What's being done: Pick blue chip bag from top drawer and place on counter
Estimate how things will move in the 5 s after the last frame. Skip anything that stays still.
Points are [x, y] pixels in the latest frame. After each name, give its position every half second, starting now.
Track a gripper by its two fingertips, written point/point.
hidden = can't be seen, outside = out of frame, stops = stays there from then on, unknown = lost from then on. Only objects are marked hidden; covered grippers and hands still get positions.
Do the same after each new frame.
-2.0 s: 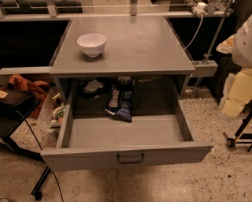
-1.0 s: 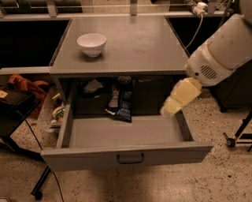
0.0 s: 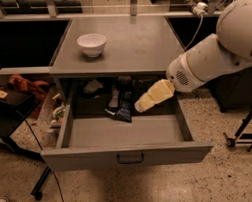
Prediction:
robot gripper: [137, 108]/[138, 104] [129, 110]/[130, 105] [121, 111]/[122, 105] [114, 112]/[116, 105] [110, 111]/[114, 103] [106, 110]/[111, 101] [104, 110]/[110, 101] [101, 107]/[108, 98] [100, 105]/[108, 96] [106, 103]/[110, 97] [110, 101]/[112, 98]

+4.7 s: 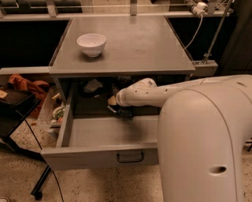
blue chip bag: [122, 100] [121, 99] [124, 101] [129, 104] [136, 100] [142, 85] [144, 66] [144, 52] [141, 50] [139, 49] [137, 48]
robot gripper: [108, 102]/[111, 97] [111, 101]/[112, 98] [115, 102]/[117, 100] [120, 105]/[121, 102] [126, 102]/[128, 99] [134, 89]/[135, 86] [137, 72]/[138, 69] [137, 59]/[138, 55] [134, 54]/[135, 51] [131, 50]/[132, 47] [128, 49]/[131, 44]

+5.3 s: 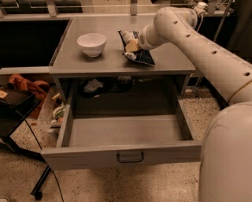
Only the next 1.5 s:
robot gripper: [126, 49]/[130, 43] [120, 51]/[126, 41] [123, 47]/[129, 37] [139, 36]/[143, 30]

